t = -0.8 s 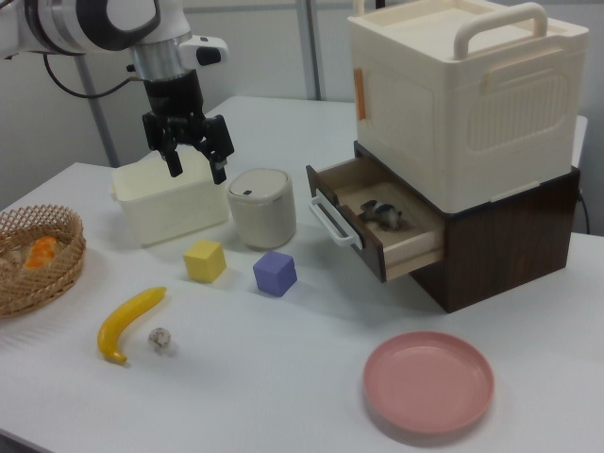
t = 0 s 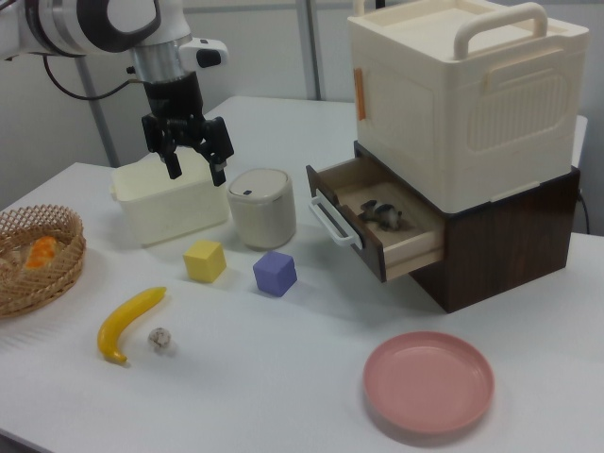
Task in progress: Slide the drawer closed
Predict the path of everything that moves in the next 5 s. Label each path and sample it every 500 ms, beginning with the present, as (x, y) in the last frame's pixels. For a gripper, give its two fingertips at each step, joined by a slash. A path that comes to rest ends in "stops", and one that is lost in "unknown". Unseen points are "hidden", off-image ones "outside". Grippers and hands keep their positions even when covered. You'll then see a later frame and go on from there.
wooden drawer with white handle: (379, 213) (379, 213) (379, 213) (379, 213) (379, 213) (379, 213) (379, 213) (379, 213) (387, 211) (403, 205) (420, 199)
gripper: (219, 182)/(178, 177) (219, 182)/(178, 177) (213, 186)/(186, 183) (200, 188)/(200, 188) (201, 190)/(201, 190) (204, 198)/(204, 198) (239, 222)/(239, 222) (283, 244)/(283, 243) (314, 242)/(314, 242) (343, 235)/(343, 235) (365, 228)/(365, 228)

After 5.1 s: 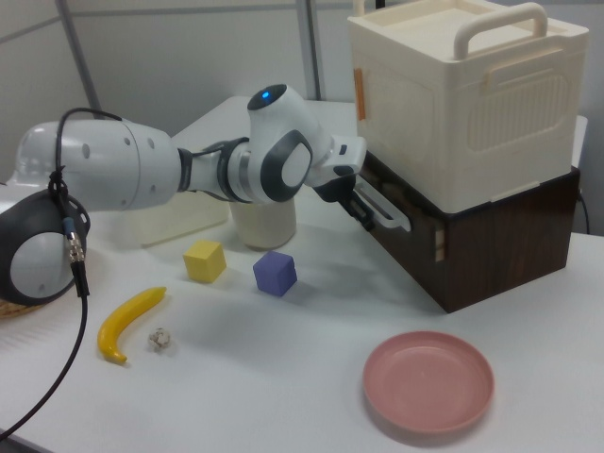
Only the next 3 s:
gripper: (370, 226)/(370, 226) (387, 223)/(387, 223) (386, 222)/(385, 221) (339, 214)/(339, 214) (245, 195)/(245, 194) (183, 173)/(183, 173) (177, 169)/(160, 168)

